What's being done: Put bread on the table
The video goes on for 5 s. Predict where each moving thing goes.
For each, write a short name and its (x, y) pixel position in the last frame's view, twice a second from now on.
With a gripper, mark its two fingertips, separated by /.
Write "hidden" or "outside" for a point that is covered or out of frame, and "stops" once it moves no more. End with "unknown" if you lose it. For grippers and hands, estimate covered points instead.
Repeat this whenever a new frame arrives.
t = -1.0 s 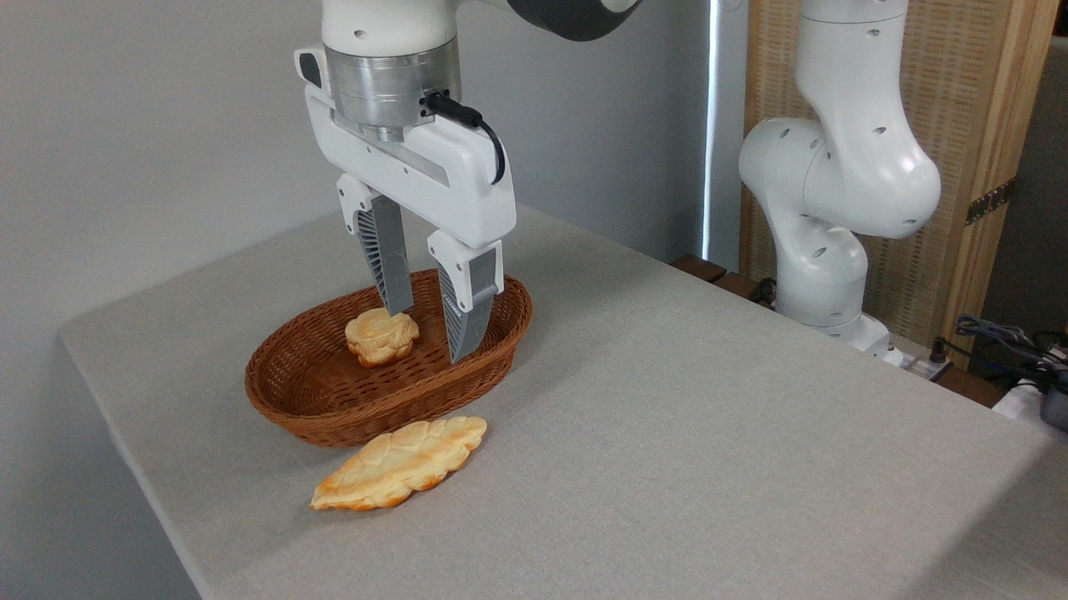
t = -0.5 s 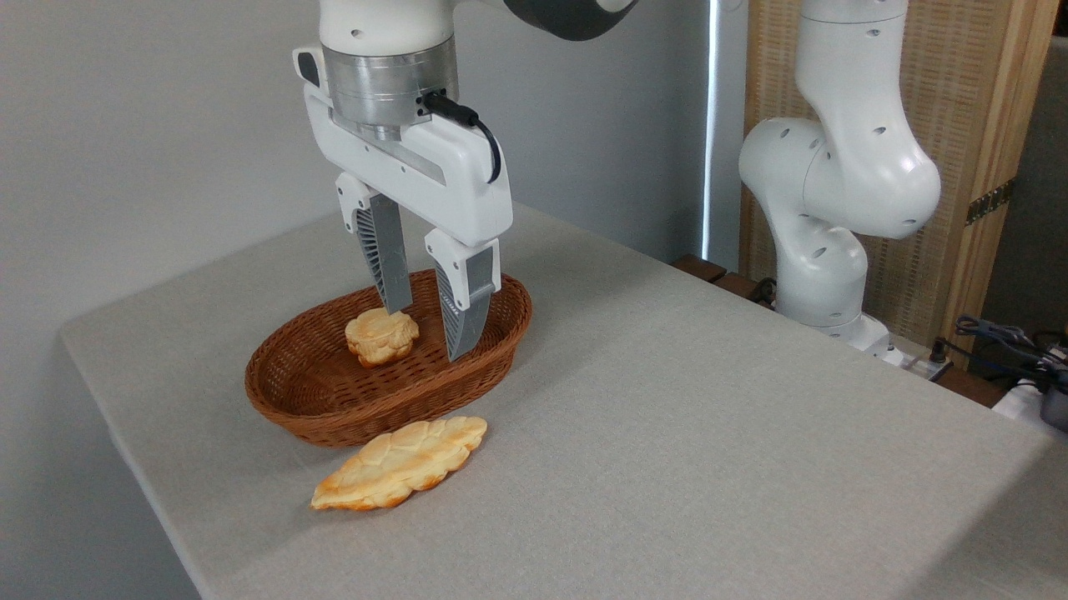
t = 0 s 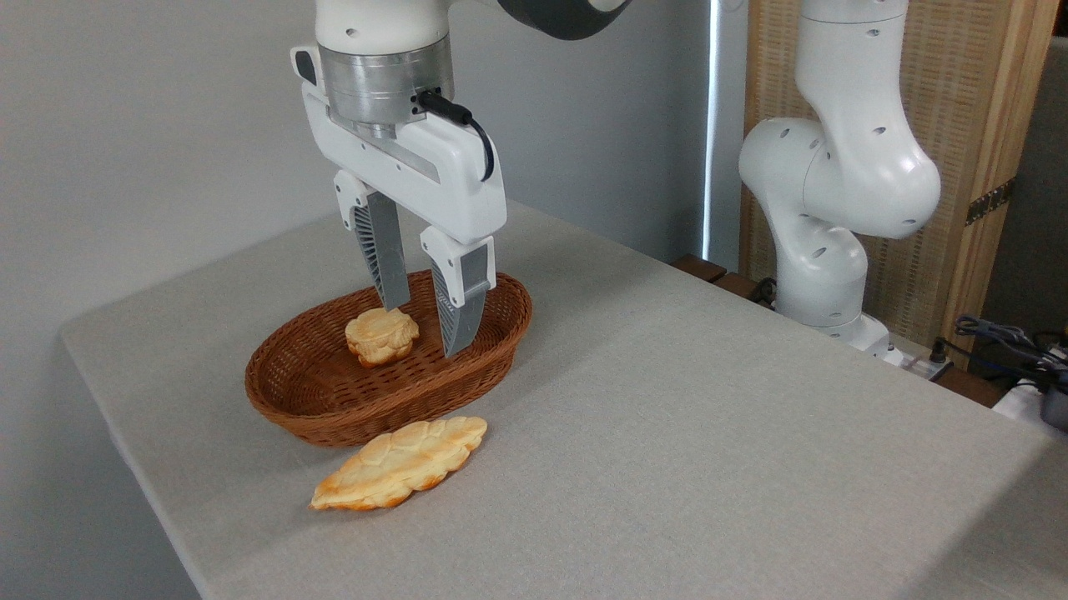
round bread roll: (382, 337) (382, 337) (382, 337) (382, 337) (381, 335) (381, 333) (381, 337) (382, 342) (370, 330) (397, 334) (462, 366)
robot gripper: (394, 307)/(452, 357) (394, 307)/(452, 357) (398, 311)/(456, 361) (381, 289)/(419, 330) (375, 302)/(398, 340) (372, 325)/(385, 363) (374, 329)/(385, 358) (376, 333)/(384, 353) (363, 319)/(372, 337) (384, 319)/(404, 338) (441, 347)/(477, 369)

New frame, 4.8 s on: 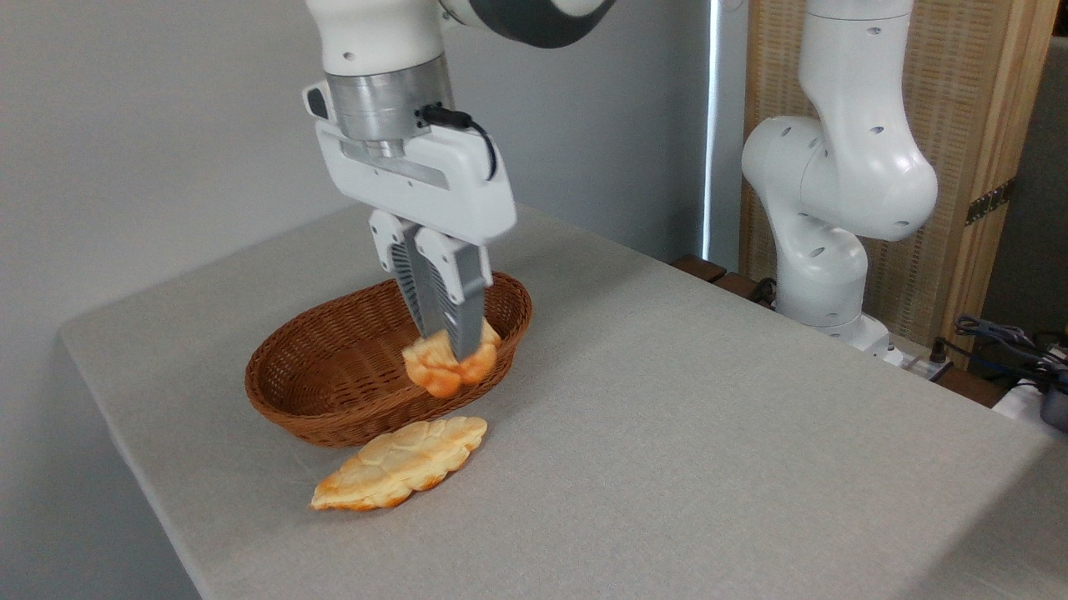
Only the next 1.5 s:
round bread roll: (451, 358) (480, 378) (516, 451) (521, 471)
robot gripper: (431, 338)/(464, 360) (457, 361)/(496, 382) (453, 364)/(513, 392) (419, 333)/(480, 364)

